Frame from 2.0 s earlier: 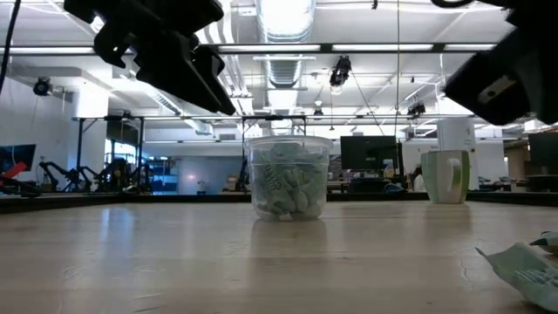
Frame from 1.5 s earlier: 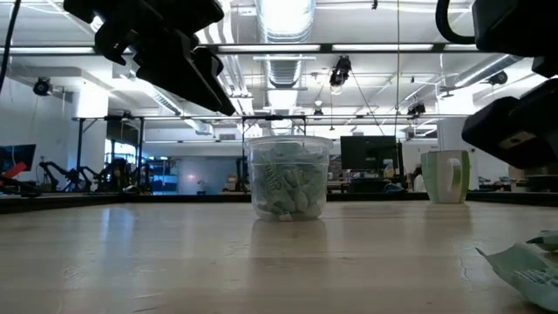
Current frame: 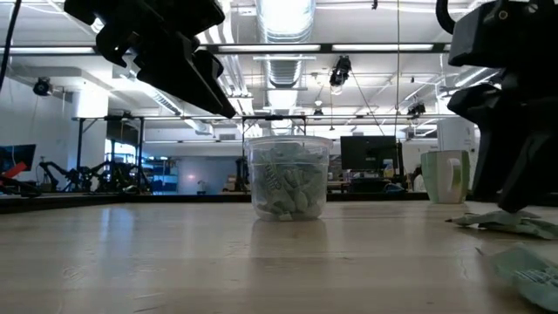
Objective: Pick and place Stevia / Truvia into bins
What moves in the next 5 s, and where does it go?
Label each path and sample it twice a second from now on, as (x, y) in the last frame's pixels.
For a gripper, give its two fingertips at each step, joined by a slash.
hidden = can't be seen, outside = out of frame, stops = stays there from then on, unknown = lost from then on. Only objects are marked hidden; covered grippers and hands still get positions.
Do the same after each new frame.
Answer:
green sweetener packet: (493, 219) (495, 219) (495, 215) (477, 172) (381, 100) (311, 106) (296, 132) (291, 143) (288, 153) stops
robot's left gripper: (231, 115)/(220, 112) (231, 115)/(220, 112) (231, 114)/(220, 111) (231, 114)/(220, 111) (230, 115)/(219, 112) (204, 130)/(194, 133) (195, 116)/(189, 122) stops
robot's right gripper: (501, 205)/(478, 197) (507, 217)/(485, 208) (504, 216)/(501, 215) (492, 189)/(492, 189) (379, 70)/(379, 70) (303, 107)/(303, 107) (288, 142)/(288, 142) (284, 160)/(284, 160) (281, 143)/(278, 147) (319, 116)/(311, 120) (447, 168)/(433, 170)

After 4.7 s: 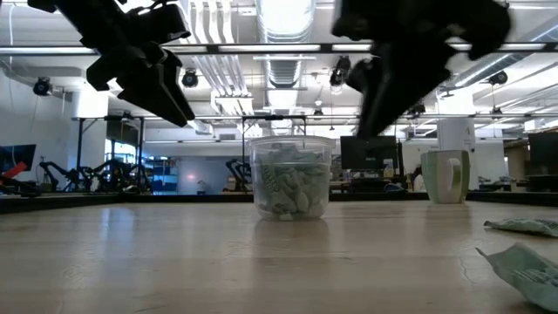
green sweetener packet: (525, 227) (525, 227) (525, 227) (521, 227) (518, 227) (518, 227) (518, 227) (496, 213) (442, 180) (388, 146) (326, 115)
robot's left gripper: (191, 116)/(185, 122) (195, 113)/(190, 118) (198, 111)/(193, 114) (200, 110)/(195, 113) stops
robot's right gripper: (368, 133)/(359, 136) (492, 186)/(476, 186) (518, 220)/(504, 218) (506, 224)/(501, 223) (470, 199)/(470, 199) (493, 208)/(486, 206) (503, 220)/(486, 216) (499, 221)/(492, 219) (491, 219)/(491, 218) (413, 167)/(413, 167) (321, 101)/(321, 101)

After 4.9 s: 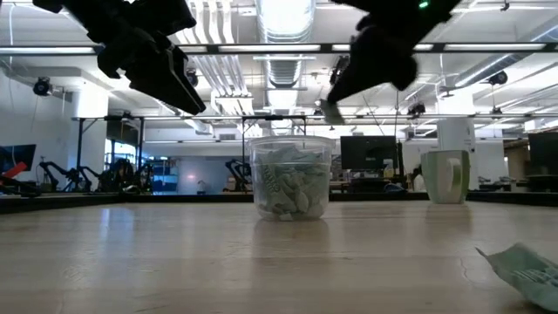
green sweetener packet: (331, 113) (307, 127) (309, 141) (306, 149) stops
green sweetener packet: (528, 275) (528, 275) (528, 275) (528, 275) (528, 275) (528, 275) (528, 275) (524, 267) (514, 250) (469, 209) (319, 83)
robot's left gripper: (202, 107)/(198, 110) (202, 107)/(198, 110) (203, 107)/(198, 110) (203, 107)/(198, 110) (217, 89)/(206, 84) (232, 103)/(213, 96) (222, 112)/(205, 104) (219, 116)/(202, 108) stops
robot's right gripper: (332, 99)/(332, 99) (306, 116)/(306, 116) (310, 130)/(310, 130) (309, 129)/(309, 126) (380, 128)/(375, 125) (458, 119)/(431, 129) (529, 103)/(465, 127) outside/(513, 277) (515, 296)/(474, 286) (465, 225)/(464, 225) (330, 78)/(330, 78)

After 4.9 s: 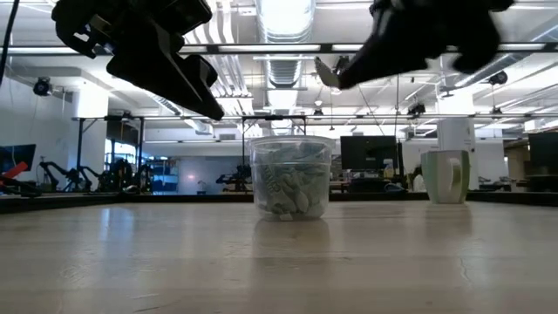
green sweetener packet: (328, 74) (284, 117) (282, 118) (284, 149) stops
robot's left gripper: (218, 117)/(201, 109) (208, 134)/(192, 134) (204, 137)/(192, 141) (206, 133)/(195, 138) (204, 88)/(206, 93) (204, 67)/(203, 61) (180, 68)/(178, 59) (157, 70)/(152, 59) (146, 72)/(140, 62) (147, 75)/(141, 66) (147, 78)/(141, 70)
robot's right gripper: (340, 85)/(340, 85) (293, 122)/(293, 122) (292, 123)/(292, 123) (295, 117)/(294, 116) (325, 56)/(322, 58) (376, 17)/(373, 21) (401, 38)/(399, 42) (407, 43)/(405, 47) (426, 46)/(424, 50) (450, 53)/(445, 56) (448, 55)/(443, 58)

